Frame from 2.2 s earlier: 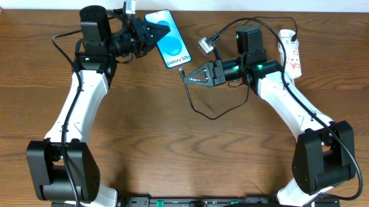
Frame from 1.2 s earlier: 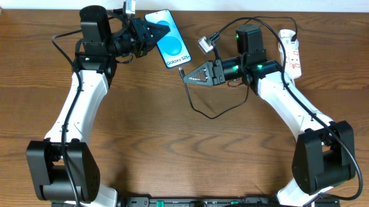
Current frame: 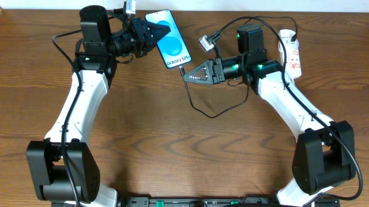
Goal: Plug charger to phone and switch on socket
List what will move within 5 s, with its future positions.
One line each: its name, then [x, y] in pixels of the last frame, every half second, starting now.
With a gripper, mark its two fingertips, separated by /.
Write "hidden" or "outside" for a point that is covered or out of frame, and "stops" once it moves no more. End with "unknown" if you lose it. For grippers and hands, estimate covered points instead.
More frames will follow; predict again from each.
blue-screen smartphone: [168, 39] [169, 39] [169, 39] [168, 39] [170, 38] [172, 39] [174, 45] [176, 60] [177, 71] [175, 77] [174, 82]
black charging cable: [239, 71] [239, 71] [240, 71] [240, 71] [240, 72] [240, 72] [240, 75] [238, 81] [237, 84] stops
robot's left gripper: [169, 30]/[169, 30] [170, 30]/[170, 30] [170, 30]/[170, 30] [170, 30]/[170, 29] [171, 30]/[171, 29] [174, 30]/[174, 29] [177, 33]/[177, 32] [180, 48]/[180, 48] [180, 65]/[180, 65] [177, 69]/[178, 69] [176, 79]/[176, 78]
robot's right gripper: [185, 77]/[185, 77] [185, 78]/[185, 78] [185, 77]/[185, 77] [186, 75]/[186, 75] [186, 73]/[186, 73] [186, 72]/[186, 72] [186, 71]/[186, 72] [200, 64]/[202, 66] [202, 55]/[207, 56] [209, 62]/[229, 58] [214, 65]/[236, 61]

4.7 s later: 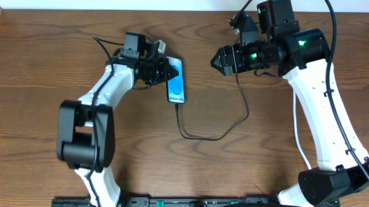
blue-screen smartphone: [175, 80] [174, 84] [176, 87] stops
robot's left gripper: [177, 74]/[177, 74] [175, 78]/[175, 78] [177, 82]/[178, 81] [174, 83]/[179, 81] [169, 83]/[176, 81] [167, 82]/[174, 80] [164, 82]/[172, 80] [156, 82]/[165, 80] [139, 61]/[150, 59] [121, 57]/[151, 53] [120, 62]/[151, 57]
robot's right gripper: [213, 64]/[234, 60] [215, 66]/[237, 62] [215, 68]/[239, 63] [215, 68]/[240, 63] [215, 69]/[241, 63] [215, 69]/[241, 63] [215, 69]/[241, 63] [215, 68]/[241, 62] [217, 63]/[243, 58] [254, 50]/[282, 53] [307, 48]/[334, 60]

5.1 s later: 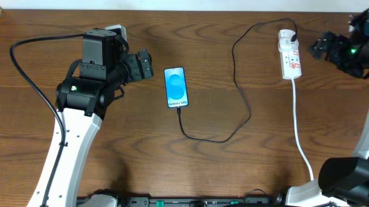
robot's right gripper: [311, 48]/[338, 62] [316, 46]/[342, 61] [310, 44]/[333, 57] [305, 47]/[325, 60] [305, 49]/[324, 62] [300, 49]/[321, 59] [301, 51]/[324, 58] [300, 52]/[322, 60] [298, 50]/[319, 59] stops

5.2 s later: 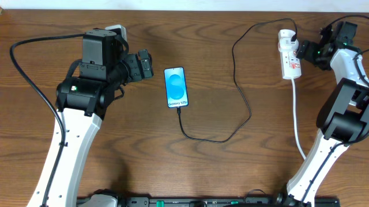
robot's right gripper: [297, 51]/[317, 59] [297, 52]/[317, 59] [296, 52]/[316, 59] [296, 53]/[311, 57] [294, 53]/[310, 58] [290, 55]/[307, 61] [317, 42]/[343, 49] [317, 68]/[353, 75] [306, 95]/[341, 104] [301, 98]/[334, 103] [297, 95]/[336, 85]

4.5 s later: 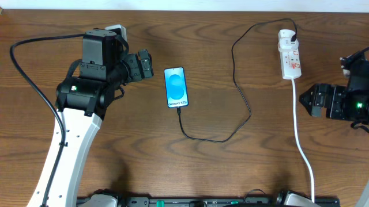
robot's left gripper: [120, 62]/[151, 57] [120, 62]/[151, 57] [120, 62]/[151, 57] [120, 62]/[151, 57] [120, 62]/[151, 57] [120, 62]/[151, 57] [112, 62]/[144, 57] [88, 74]/[122, 71] [100, 109]/[132, 112] [99, 116]/[130, 119] [98, 116]/[130, 119]
robot's right gripper: [301, 98]/[334, 103] [297, 95]/[336, 85] [278, 97]/[316, 89] [258, 114]/[291, 106] [254, 122]/[285, 115] stops

